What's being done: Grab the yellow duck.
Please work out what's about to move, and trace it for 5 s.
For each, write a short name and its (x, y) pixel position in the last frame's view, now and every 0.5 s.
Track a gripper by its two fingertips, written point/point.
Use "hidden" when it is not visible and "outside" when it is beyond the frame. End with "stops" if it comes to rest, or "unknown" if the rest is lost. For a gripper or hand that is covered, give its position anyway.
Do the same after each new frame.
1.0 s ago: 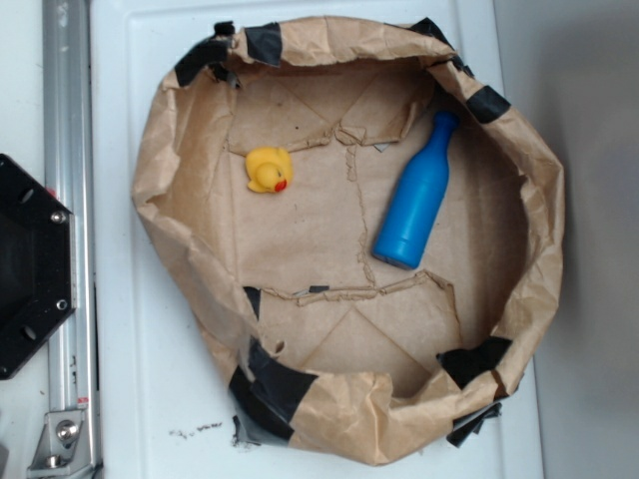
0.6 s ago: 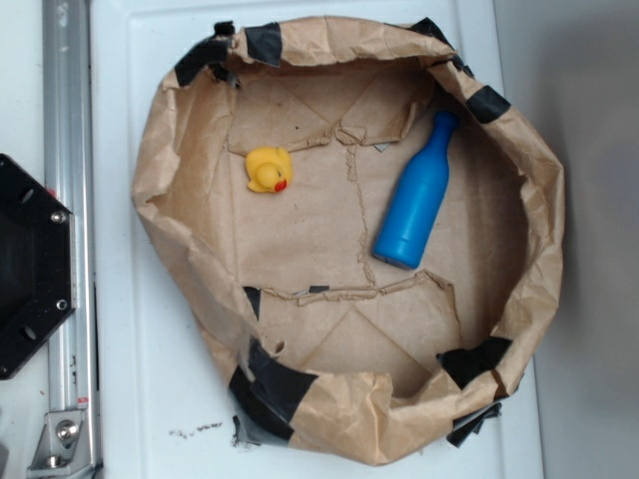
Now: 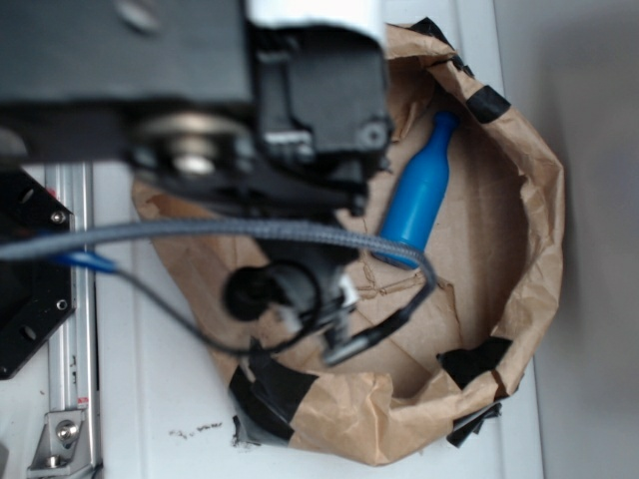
yellow rubber duck: hidden hidden hidden hidden hidden hidden (304, 171) (320, 170) stops
black robot gripper: (266, 115)/(316, 276) (268, 123)/(312, 260) (252, 131)/(292, 252) (245, 133)/(282, 247) (244, 130)/(279, 243) (246, 128)/(278, 235) (262, 130)/(288, 212) (289, 133)/(305, 201) (298, 133)/(311, 198) (281, 124)/(304, 205) (280, 95)/(318, 205)

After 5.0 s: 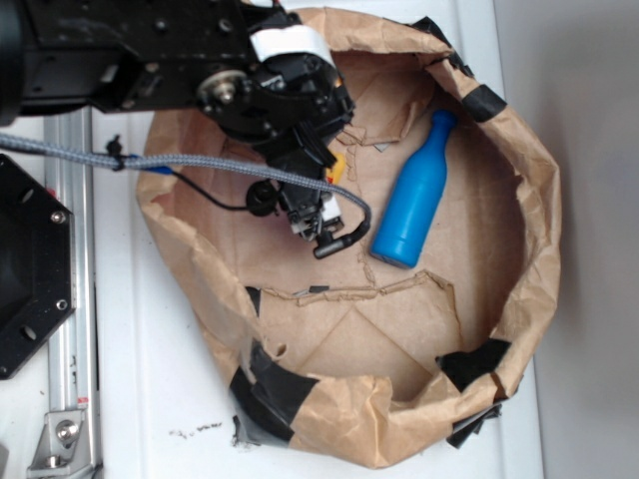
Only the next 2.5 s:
black robot gripper: (280, 95)/(318, 205) (294, 101)/(331, 212) (322, 114)/(347, 220) (339, 124)/(353, 211) (337, 135)/(348, 200) (356, 146)/(356, 193)

